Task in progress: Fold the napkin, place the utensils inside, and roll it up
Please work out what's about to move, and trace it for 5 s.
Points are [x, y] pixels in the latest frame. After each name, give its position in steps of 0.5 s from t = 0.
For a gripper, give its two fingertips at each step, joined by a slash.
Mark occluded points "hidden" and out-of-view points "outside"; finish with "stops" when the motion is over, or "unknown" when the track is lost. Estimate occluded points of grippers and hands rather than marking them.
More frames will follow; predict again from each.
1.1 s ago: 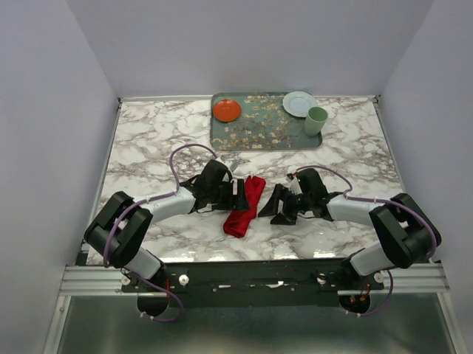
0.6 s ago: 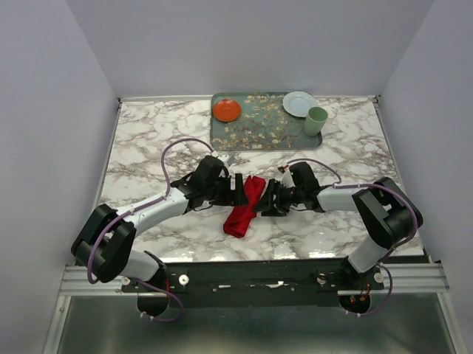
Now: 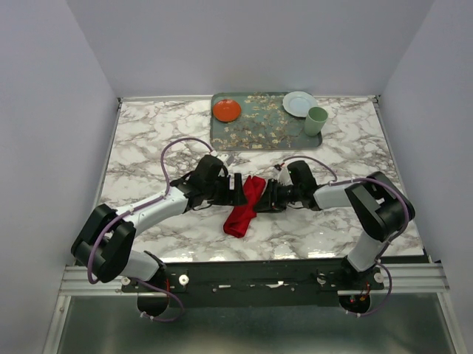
rolled red napkin: [245, 207] [245, 207] [245, 207] [245, 207] [245, 207] [245, 207] [244, 207] [235, 202] [216, 192] [201, 177] [190, 160]
robot's left gripper: [229, 200]/[247, 201] [229, 198]/[247, 200] [234, 199]/[252, 203] [234, 197]/[253, 205] [237, 202]/[256, 213] [236, 204]/[255, 215] [235, 206]/[253, 216] [231, 202]/[245, 209] [212, 195]/[221, 196] [187, 182]/[194, 181] [184, 166]/[191, 163]
robot's right gripper: [253, 209]/[256, 210] [256, 215]/[256, 215] [256, 217]/[256, 217] [255, 215]/[256, 216] [255, 214]/[258, 216] [266, 213]/[271, 217] [276, 211]/[281, 215] [276, 211]/[281, 215] [274, 209]/[280, 213] stops

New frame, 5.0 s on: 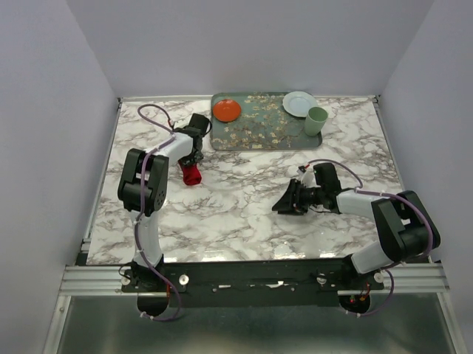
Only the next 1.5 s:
robot's left gripper: [184, 165]/[191, 162] [179, 166]/[194, 158] [176, 158]/[195, 149] [195, 144]/[217, 144]
robot's right gripper: [273, 208]/[278, 211] [273, 208]/[278, 211] [273, 207]/[278, 211] [288, 180]/[298, 180]

